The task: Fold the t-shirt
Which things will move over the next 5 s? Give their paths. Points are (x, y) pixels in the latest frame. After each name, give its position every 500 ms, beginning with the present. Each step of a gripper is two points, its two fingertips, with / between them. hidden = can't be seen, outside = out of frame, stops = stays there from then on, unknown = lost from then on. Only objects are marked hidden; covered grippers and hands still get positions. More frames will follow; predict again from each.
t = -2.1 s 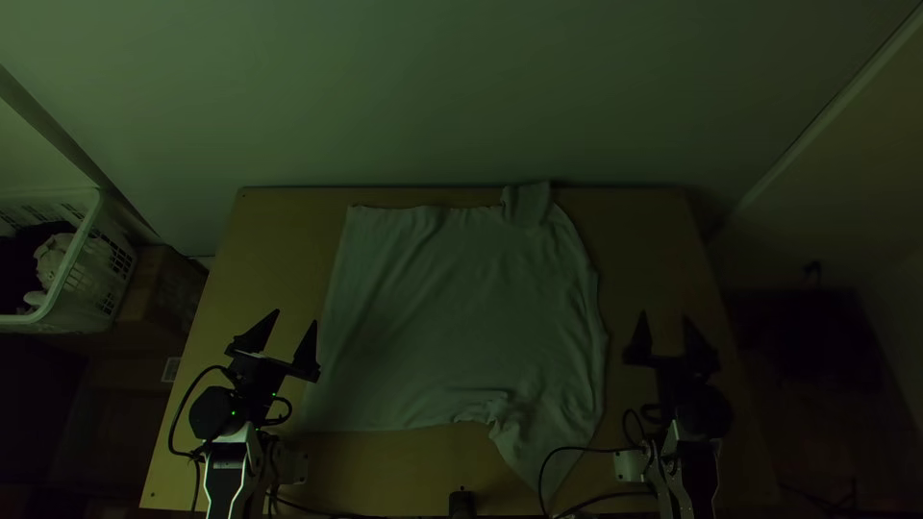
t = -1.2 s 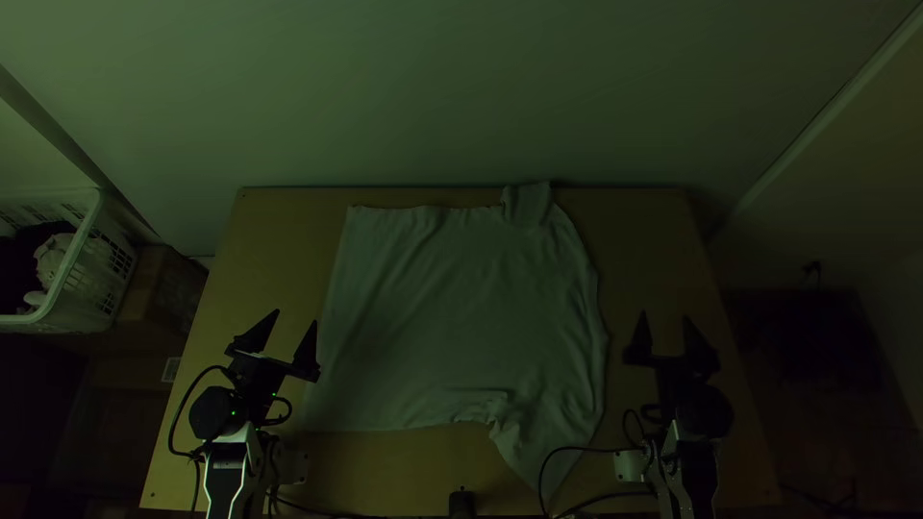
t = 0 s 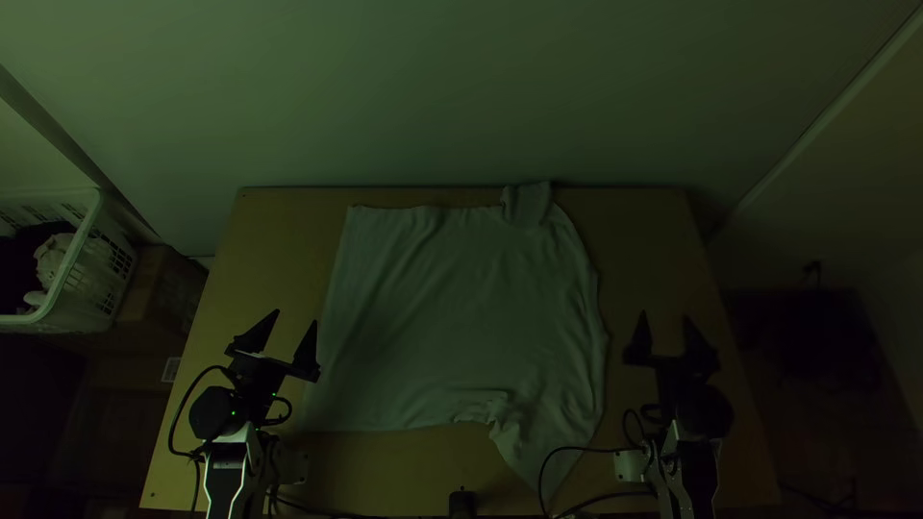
robot's left gripper: (279, 309)/(321, 321) (279, 309)/(321, 321) (279, 309)/(321, 321) (268, 310)/(311, 317) (253, 302)/(299, 308) (238, 288)/(287, 293) (219, 252)/(272, 258) (244, 214)/(293, 222) (285, 196)/(328, 201) (305, 195)/(343, 196) (314, 199)/(349, 197)
robot's right gripper: (640, 310)/(685, 315) (640, 310)/(685, 315) (635, 311)/(680, 314) (636, 311)/(680, 315) (647, 305)/(693, 309) (650, 298)/(697, 301) (655, 261)/(704, 265) (644, 216)/(692, 220) (622, 192)/(666, 196) (601, 182)/(641, 185) (575, 184)/(612, 186)

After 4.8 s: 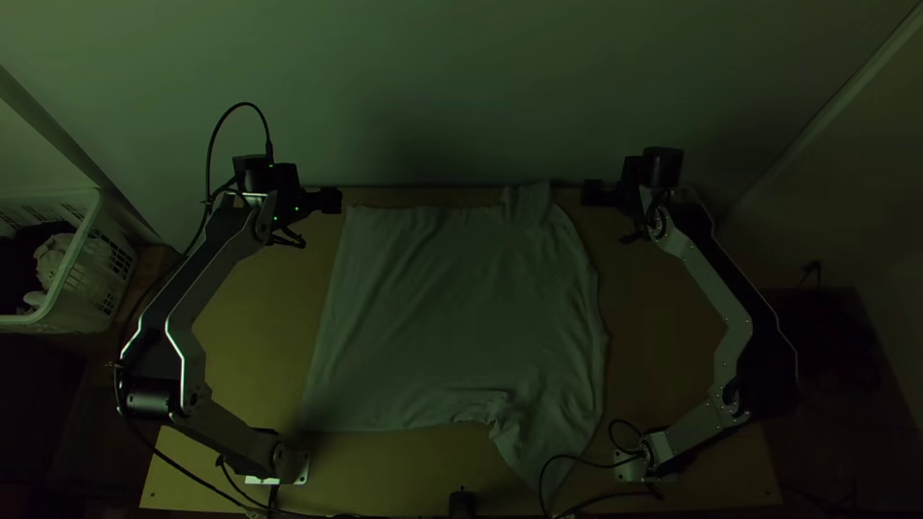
robot's left gripper: (308, 194)/(345, 193) (323, 209)/(356, 207) (329, 210)/(361, 209) (331, 209)/(363, 209) (334, 209)/(366, 210) (333, 210)/(364, 211) (327, 211)/(359, 211) (327, 209)/(359, 209) (310, 199)/(342, 197) stops
robot's right gripper: (581, 182)/(620, 184) (571, 188)/(608, 189) (568, 193)/(604, 195) (568, 193)/(604, 195) (562, 204)/(596, 207) (555, 199)/(586, 205) (546, 207)/(577, 213) (550, 207)/(581, 212) (559, 204)/(590, 210) (553, 198)/(585, 204) (533, 195)/(565, 198)

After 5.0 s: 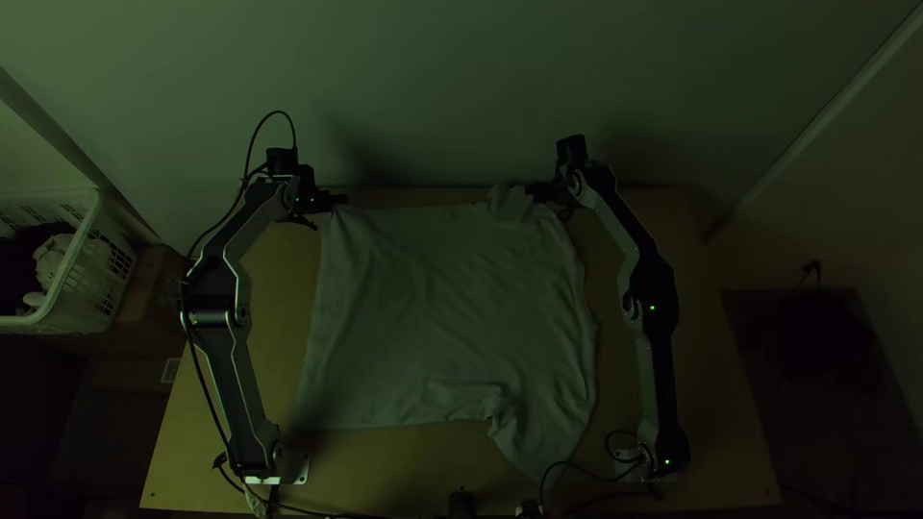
light grey t-shirt: (454, 323) (454, 323) (454, 323) (455, 322) (456, 325) (456, 332) (457, 340) (457, 347) stops
robot's left gripper: (314, 203)/(346, 201) (314, 203)/(346, 201) (314, 203)/(346, 201) (318, 197)/(351, 195) (307, 215)/(340, 212) (303, 228)/(337, 226) (298, 253)/(334, 251) (297, 274)/(332, 273) (289, 273)/(325, 271) (281, 296)/(319, 297) (276, 355)/(314, 368)
robot's right gripper: (533, 195)/(565, 198) (526, 207)/(558, 209) (529, 206)/(561, 208) (546, 196)/(579, 200) (553, 207)/(587, 209) (558, 226)/(594, 227) (562, 256)/(599, 255) (561, 288)/(598, 287) (581, 281)/(621, 284) (591, 319)/(634, 324) (570, 350)/(611, 351)

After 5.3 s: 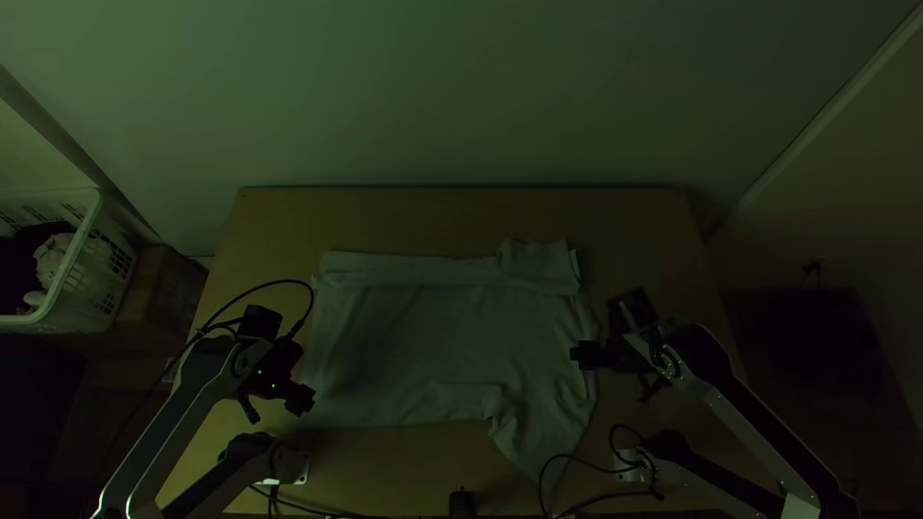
light grey t-shirt: (457, 347) (457, 347) (457, 347) (457, 347) (459, 347) (461, 344) (462, 340) (461, 324) (458, 308) (455, 297) (454, 290)
robot's left gripper: (273, 382)/(307, 402) (268, 399)/(299, 425) (275, 402)/(302, 432) (286, 400)/(309, 433) (294, 388)/(320, 419) (292, 382)/(319, 410) (289, 369)/(320, 394) (283, 344)/(316, 365) (287, 301)/(321, 320) (292, 272)/(325, 288) (297, 262)/(329, 276)
robot's right gripper: (569, 355)/(610, 356) (569, 361)/(610, 363) (567, 380)/(607, 380) (567, 399)/(607, 396) (565, 413)/(605, 408) (563, 422)/(602, 414) (566, 394)/(606, 391) (573, 363)/(613, 363) (576, 318)/(615, 321) (567, 283)/(604, 288) (561, 262)/(596, 267)

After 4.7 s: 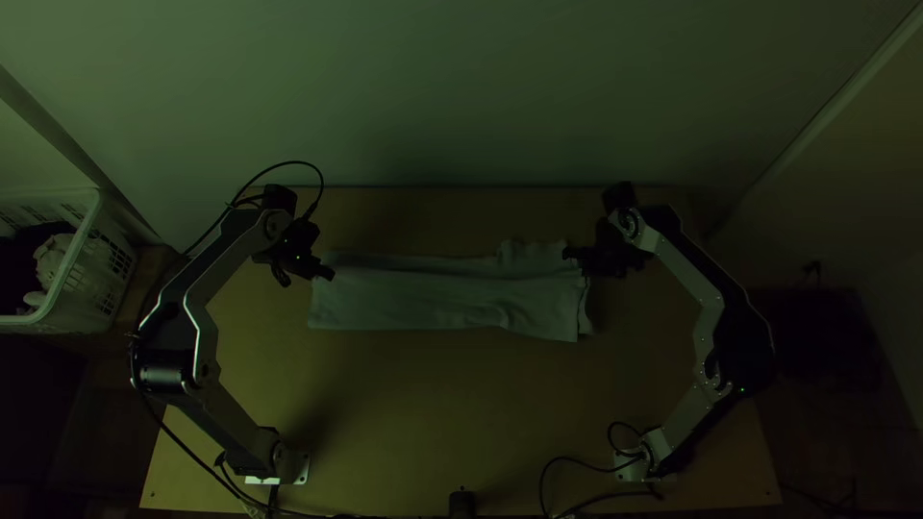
light grey t-shirt: (454, 293) (454, 288) (454, 288) (454, 288) (454, 288) (457, 290) (453, 290) (395, 286) (343, 281) (349, 276) (378, 279)
robot's left gripper: (294, 266)/(327, 282) (296, 260)/(329, 272) (291, 259)/(322, 259) (299, 275)/(324, 268) (312, 280)/(334, 271) (351, 279)/(373, 272) (339, 283)/(369, 280) (276, 271)/(313, 268) (210, 248)/(255, 248) (255, 216)/(301, 229) (322, 227)/(363, 243)
robot's right gripper: (564, 271)/(600, 276) (564, 254)/(598, 260) (587, 233)/(622, 240) (617, 193)/(657, 204) (632, 192)/(674, 204) (635, 196)/(677, 210) (628, 217)/(669, 230) (613, 237)/(652, 249) (618, 238)/(656, 249) (621, 244)/(660, 256) (631, 247)/(670, 260)

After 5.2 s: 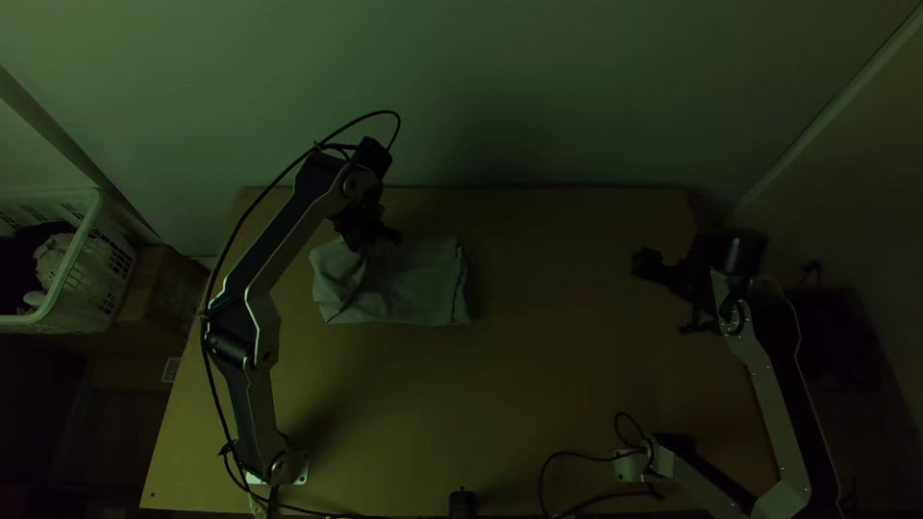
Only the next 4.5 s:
robot's left gripper: (343, 231)/(382, 247) (398, 252)/(434, 269) (445, 251)/(480, 266) (378, 199)/(420, 208) (261, 199)/(309, 200) (239, 258)/(289, 260) (249, 307)/(296, 310) (243, 313)/(291, 314) (252, 319)/(298, 320) (252, 319)/(298, 320)
robot's right gripper: (629, 252)/(668, 266) (625, 266)/(663, 280) (620, 274)/(656, 288) (629, 235)/(669, 244) (656, 190)/(704, 194) (682, 209)/(737, 210) (661, 260)/(712, 259) (636, 299)/(683, 296) (645, 311)/(690, 315) (646, 311)/(691, 315)

